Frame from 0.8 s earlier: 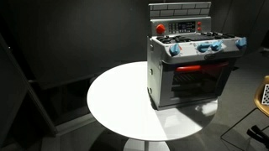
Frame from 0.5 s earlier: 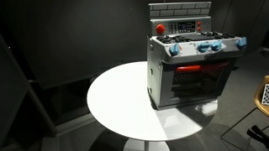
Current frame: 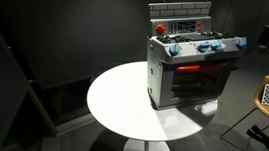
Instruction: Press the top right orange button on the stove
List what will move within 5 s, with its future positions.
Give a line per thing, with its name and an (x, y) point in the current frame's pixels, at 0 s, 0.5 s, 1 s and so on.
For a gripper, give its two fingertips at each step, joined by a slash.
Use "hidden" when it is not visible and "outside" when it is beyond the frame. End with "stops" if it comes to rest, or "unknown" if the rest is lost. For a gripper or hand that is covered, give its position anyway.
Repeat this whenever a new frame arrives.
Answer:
black robot gripper: (260, 52)/(267, 45) (246, 36)/(262, 30) (230, 26)/(248, 21) (217, 23)/(235, 17) (209, 23)/(227, 18) (204, 23)/(222, 18) (201, 24)/(218, 18) (200, 24)/(217, 18) (202, 23)/(219, 18) (206, 23)/(224, 17) (211, 22)/(230, 17)

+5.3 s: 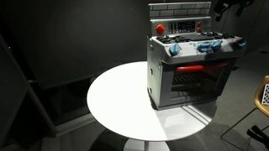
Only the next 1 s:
black robot gripper: (218, 21)/(237, 16) (234, 19)/(255, 14) (250, 17)/(267, 13)

